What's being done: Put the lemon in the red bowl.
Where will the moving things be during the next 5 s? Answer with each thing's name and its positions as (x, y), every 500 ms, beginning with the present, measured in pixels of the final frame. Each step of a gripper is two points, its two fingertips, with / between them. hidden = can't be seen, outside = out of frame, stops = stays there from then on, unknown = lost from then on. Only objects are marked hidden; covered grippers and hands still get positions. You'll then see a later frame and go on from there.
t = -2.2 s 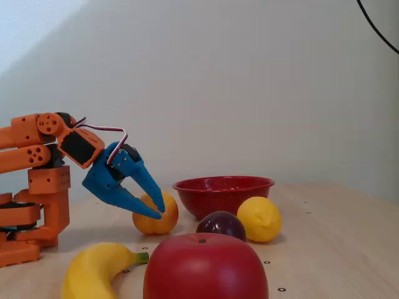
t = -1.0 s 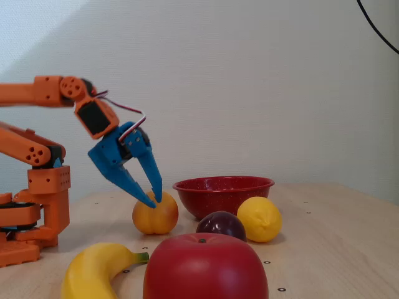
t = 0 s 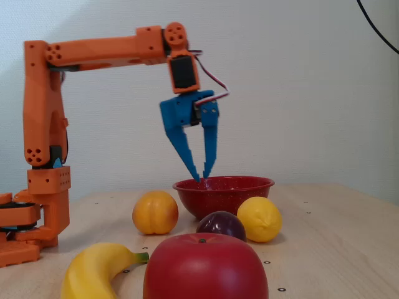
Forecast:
yellow lemon: (259, 219) (259, 219) (259, 219) (259, 219) (259, 219) (259, 219) (259, 219) (259, 219) (258, 219) (257, 220) (254, 210)
blue robot gripper: (199, 182)/(205, 179) (206, 191)/(244, 174) (214, 201)/(283, 169) (223, 213)/(306, 176) (226, 228)/(311, 197) (229, 234)/(315, 209) (231, 235)/(312, 216) (233, 235)/(309, 222) (233, 235)/(302, 226) (233, 235)/(296, 231) (232, 226)/(288, 224)

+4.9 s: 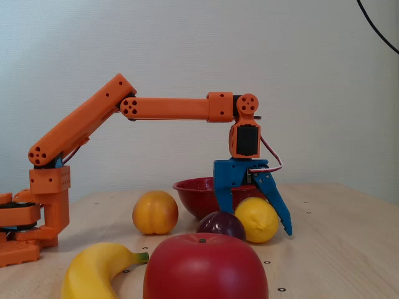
yellow lemon: (256, 220) (244, 170) (231, 120) (209, 118) (216, 151) (228, 171) (240, 192) (240, 196) stops
blue robot gripper: (234, 235)/(291, 235) (225, 191)/(279, 180) (217, 146)/(267, 125) (201, 142)/(237, 117) (213, 175)/(237, 146) (217, 171)/(238, 150) (222, 166)/(239, 153) (206, 164)/(218, 154) (185, 163)/(191, 155) (176, 177)/(179, 171) (174, 202)/(176, 196)

